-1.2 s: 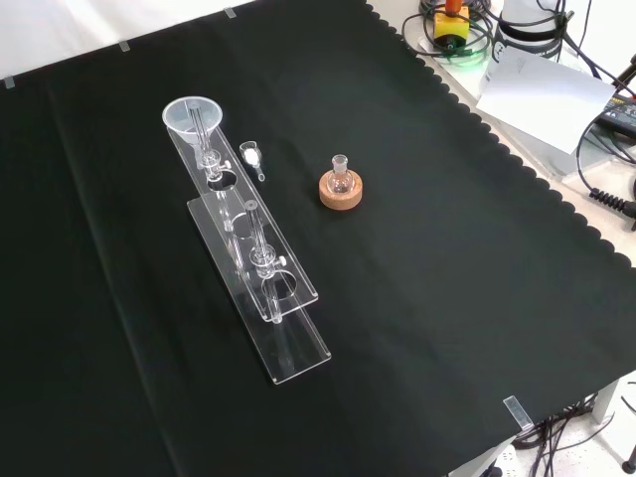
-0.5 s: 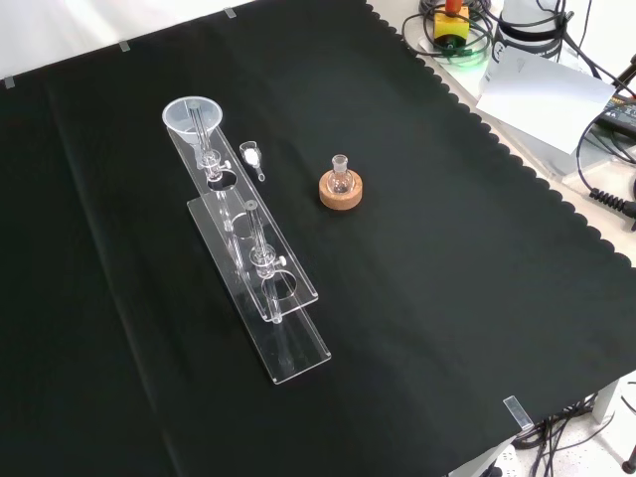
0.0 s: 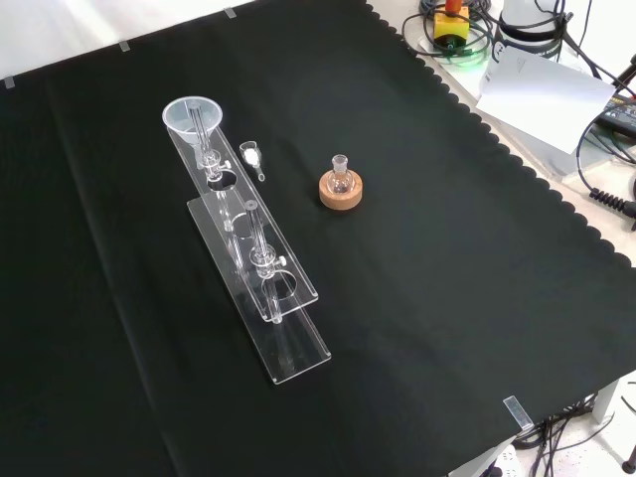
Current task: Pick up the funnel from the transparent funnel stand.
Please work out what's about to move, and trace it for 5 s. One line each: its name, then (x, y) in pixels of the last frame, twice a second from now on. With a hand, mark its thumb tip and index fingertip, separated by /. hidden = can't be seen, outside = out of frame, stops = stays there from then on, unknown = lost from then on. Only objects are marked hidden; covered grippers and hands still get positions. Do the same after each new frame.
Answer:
five-fingered robot hand: outside outside outside (242, 54)/(160, 39) (242, 71)/(153, 60) (243, 88)/(149, 83) (245, 98)/(150, 96) (243, 106)/(147, 106) (239, 114)/(143, 114) (235, 121)/(138, 121) (232, 127)/(137, 130)

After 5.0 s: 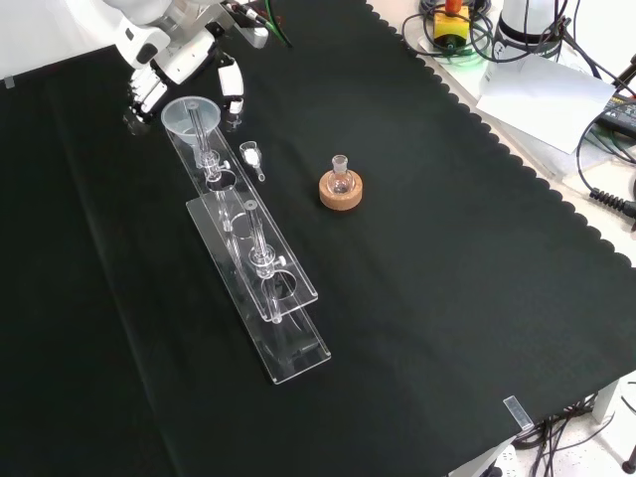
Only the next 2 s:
translucent plastic funnel: (192, 122) (191, 122) (192, 110) (194, 95) (204, 62)
five-fingered robot hand: (232, 127)/(137, 130) (231, 126)/(143, 130) (230, 119)/(148, 120) (230, 110)/(153, 108) (239, 79)/(160, 72)

